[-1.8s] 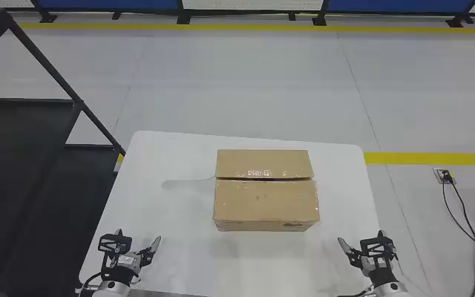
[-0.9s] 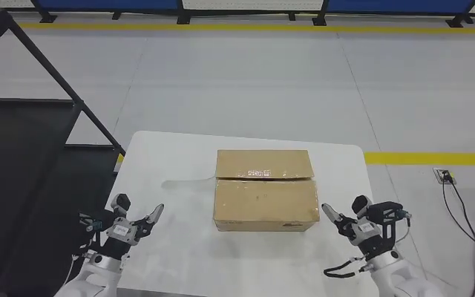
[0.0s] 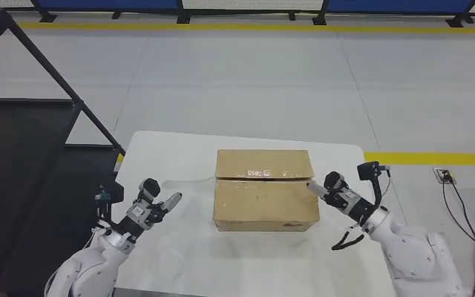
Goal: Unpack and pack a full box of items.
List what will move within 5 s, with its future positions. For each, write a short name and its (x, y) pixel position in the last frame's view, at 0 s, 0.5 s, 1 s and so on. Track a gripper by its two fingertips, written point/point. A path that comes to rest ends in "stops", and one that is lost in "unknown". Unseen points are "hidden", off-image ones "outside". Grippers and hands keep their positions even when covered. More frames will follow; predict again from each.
brown cardboard box: (266, 190) (266, 190) (266, 190) (265, 190) (265, 190) (264, 198) stops
robot's left gripper: (152, 181)/(182, 196) (161, 180)/(181, 189) (177, 180)/(191, 185) (179, 179)/(193, 184) (185, 179)/(198, 189) (207, 203)/(214, 227) (221, 224)/(228, 248) (220, 228)/(224, 252) (222, 230)/(227, 256) (223, 232)/(227, 259) (225, 234)/(230, 261)
robot's right gripper: (307, 185)/(329, 176) (311, 176)/(322, 169) (326, 181)/(325, 179) (317, 182)/(314, 180) (322, 205)/(311, 192) (309, 255)/(305, 223) (321, 233)/(304, 221) (347, 186)/(316, 197) (321, 164)/(306, 192) (316, 144)/(301, 174) (318, 111)/(302, 141)

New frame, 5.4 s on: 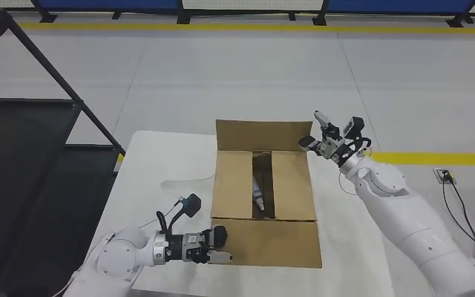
robot's left gripper: (225, 233)/(231, 260) (227, 235)/(233, 263) (225, 238)/(231, 267) (224, 246)/(229, 277) (212, 226)/(210, 259) (185, 213)/(180, 238) (187, 214)/(186, 237) (193, 208)/(212, 228) (197, 199)/(228, 218) (187, 191)/(218, 205) (161, 186)/(187, 197)
robot's right gripper: (317, 110)/(301, 141) (306, 101)/(296, 134) (298, 109)/(294, 144) (294, 113)/(292, 147) (276, 115)/(272, 146) (243, 155)/(256, 176) (239, 152)/(248, 177) (239, 131)/(239, 167) (236, 125)/(229, 165) (242, 132)/(247, 160) (246, 141)/(254, 164)

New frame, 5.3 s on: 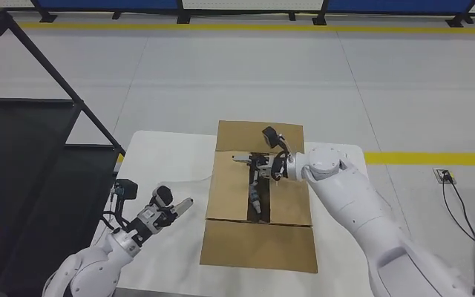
robot's left gripper: (166, 189)/(193, 202) (190, 202)/(220, 225) (195, 193)/(226, 209) (176, 191)/(204, 198) (158, 201)/(182, 200) (154, 211)/(180, 207) (154, 216)/(180, 209) (146, 203)/(172, 200) (137, 182)/(163, 186) (197, 174)/(218, 191) (249, 186)/(272, 194)
robot's right gripper: (233, 155)/(247, 177) (226, 142)/(232, 167) (211, 148)/(217, 170) (219, 150)/(223, 167) (242, 137)/(239, 155) (257, 134)/(249, 151) (263, 135)/(253, 151) (266, 134)/(256, 151) (270, 136)/(263, 151) (313, 156)/(300, 159) (337, 166)/(323, 171)

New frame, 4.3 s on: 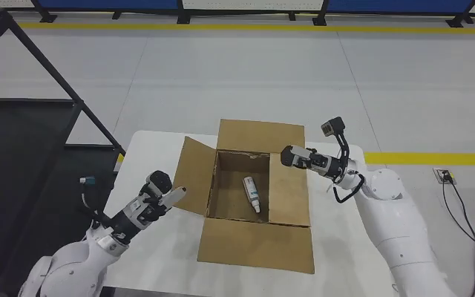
robot's left gripper: (164, 175)/(184, 191) (244, 183)/(266, 194) (249, 192)/(273, 198) (267, 203)/(294, 203) (280, 192)/(307, 195) (303, 188)/(334, 195) (318, 190)/(351, 195) (318, 199)/(353, 203) (314, 202)/(351, 207) (322, 196)/(358, 202) (274, 160)/(297, 163)
robot's right gripper: (292, 148)/(282, 153) (336, 166)/(323, 171) (337, 166)/(323, 171) (365, 170)/(343, 171) (380, 173)/(353, 172) (417, 185)/(381, 179) (421, 204)/(383, 196) (415, 207)/(380, 200) (412, 203)/(376, 197) (421, 190)/(381, 184) (394, 165)/(365, 158)

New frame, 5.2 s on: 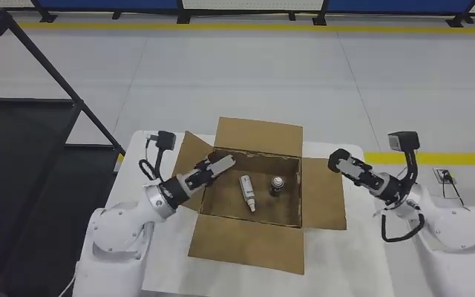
dark spray can: (277, 186) (277, 186) (277, 186) (277, 186) (277, 186) (276, 185) (285, 183) (342, 180) (355, 203) (353, 206) (354, 207)
robot's left gripper: (223, 159)/(234, 159) (155, 175)/(144, 176) stops
robot's right gripper: (340, 164)/(332, 156) (269, 166)/(287, 157) (251, 191)/(284, 168) (253, 188)/(286, 170) (257, 191)/(288, 177) (265, 179)/(274, 175) (268, 181)/(279, 175) (353, 171)/(366, 173) (353, 195)/(364, 198) (347, 198)/(358, 202) (342, 190)/(377, 203)

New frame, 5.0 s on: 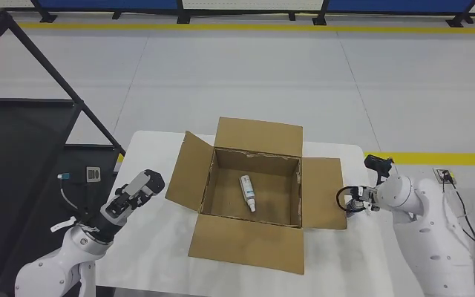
white plastic bottle: (248, 193) (248, 193) (248, 193) (248, 193) (248, 193) (247, 193) (242, 186) (236, 180) (264, 192) (344, 210) (368, 232)
robot's left gripper: (158, 175)/(145, 175) (158, 175)/(145, 175) (115, 175)/(87, 173) (111, 176)/(80, 174) stops
robot's right gripper: (342, 190)/(377, 203) (327, 159)/(377, 164) (242, 185)/(280, 163) (225, 196)/(260, 180) (231, 195)/(262, 184) (236, 198)/(257, 191) (238, 189)/(244, 186) (234, 184)/(239, 181) (256, 202)/(263, 197) (349, 210)/(358, 211) (358, 229)/(365, 233)

